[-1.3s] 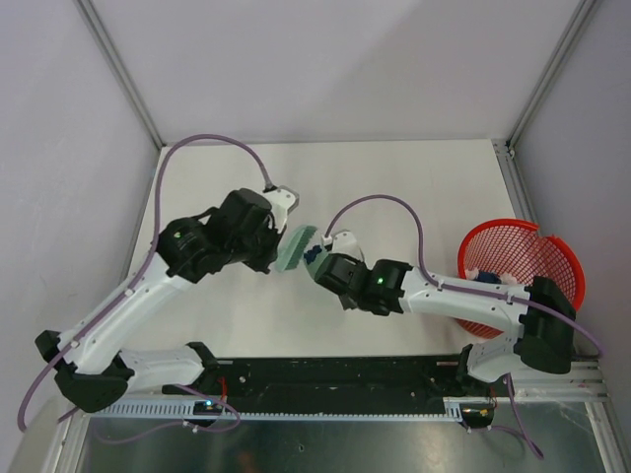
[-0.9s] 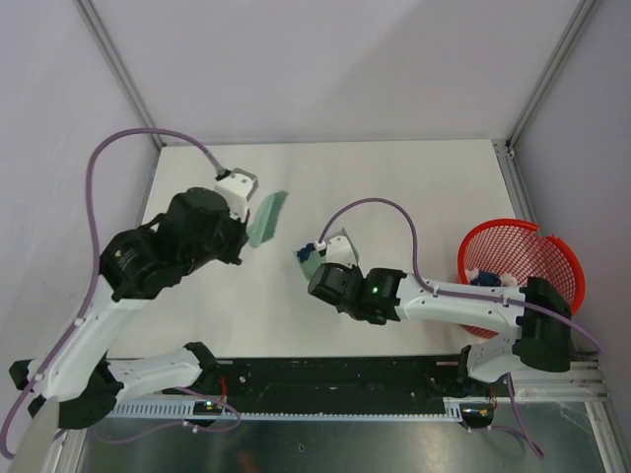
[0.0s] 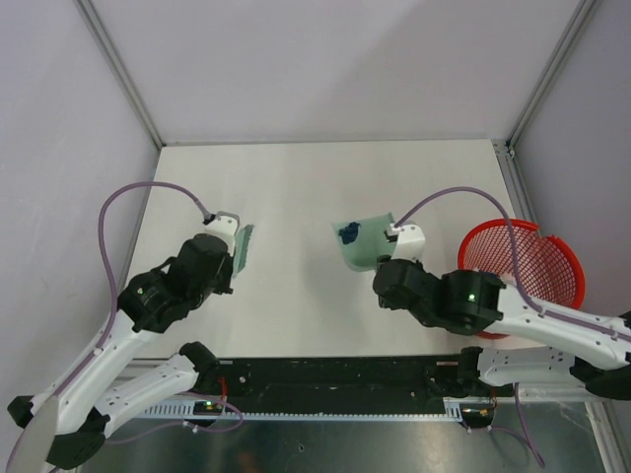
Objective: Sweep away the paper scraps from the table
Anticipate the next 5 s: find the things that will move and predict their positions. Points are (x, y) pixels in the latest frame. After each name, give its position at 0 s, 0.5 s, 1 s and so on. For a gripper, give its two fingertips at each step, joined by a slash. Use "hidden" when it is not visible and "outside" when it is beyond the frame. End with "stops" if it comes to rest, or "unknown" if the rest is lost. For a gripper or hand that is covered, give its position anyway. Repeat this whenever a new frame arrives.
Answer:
green dustpan: (369, 245) (418, 243) (450, 241) (477, 235) (505, 238) (521, 239) (531, 228) (542, 217) (470, 193) (390, 223) (356, 261)
dark blue paper scrap: (348, 233) (415, 234) (465, 247) (489, 250) (490, 276) (491, 290) (491, 290) (491, 290) (491, 290) hidden hidden
robot's right gripper: (378, 284)/(388, 282) (420, 284)/(430, 284) (445, 283)/(455, 285) (465, 278)/(472, 282) (505, 267)/(502, 273) (504, 265)/(500, 272) (518, 248)/(509, 255) (515, 252)/(510, 258) (443, 234)/(450, 238) (382, 259)/(392, 261) (354, 285)/(363, 287)

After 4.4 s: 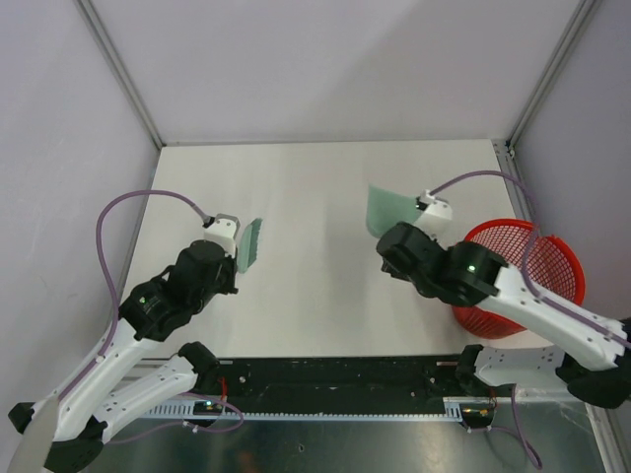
green hand brush: (246, 249) (245, 248) (245, 248) (245, 248) (267, 245) (311, 242) (373, 252) (384, 265) (395, 279) (400, 287) (400, 287)
green dustpan: (394, 218) (360, 256) (341, 273) (334, 276) stops
robot's left gripper: (234, 266)/(235, 266) (233, 265)/(234, 265) (233, 265)/(233, 266) (233, 266)/(233, 266) (238, 268)/(238, 268) (301, 254)/(302, 255) (368, 269)/(368, 269) (379, 296)/(405, 283) (377, 285)/(403, 273) (321, 253)/(352, 252) (204, 242)/(239, 242)
robot's right gripper: (387, 255)/(397, 258) (356, 283)/(365, 284) (342, 300)/(351, 300) (329, 304)/(341, 305) (324, 296)/(355, 298) (396, 244)/(430, 259) (407, 249)/(442, 263) (415, 253)/(450, 267) (413, 254)/(448, 267) (399, 251)/(435, 256) (383, 245)/(420, 243)

